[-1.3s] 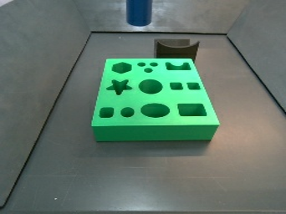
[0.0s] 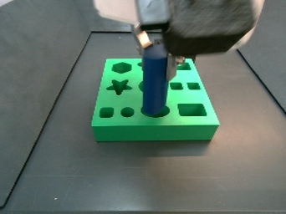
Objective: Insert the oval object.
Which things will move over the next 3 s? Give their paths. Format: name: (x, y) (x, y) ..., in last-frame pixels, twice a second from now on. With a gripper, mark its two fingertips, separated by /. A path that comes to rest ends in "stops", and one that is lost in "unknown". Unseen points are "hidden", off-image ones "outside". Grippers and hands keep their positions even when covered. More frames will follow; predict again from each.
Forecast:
blue oval peg: (155, 80) (154, 89) (155, 91) (156, 94) (158, 96) hidden hidden
robot gripper: (145, 66)/(170, 78) (147, 78)/(165, 90) (150, 79)/(163, 92) (154, 80)/(160, 93) (158, 81)/(158, 94) (155, 92)/(154, 105) (153, 98)/(152, 111)

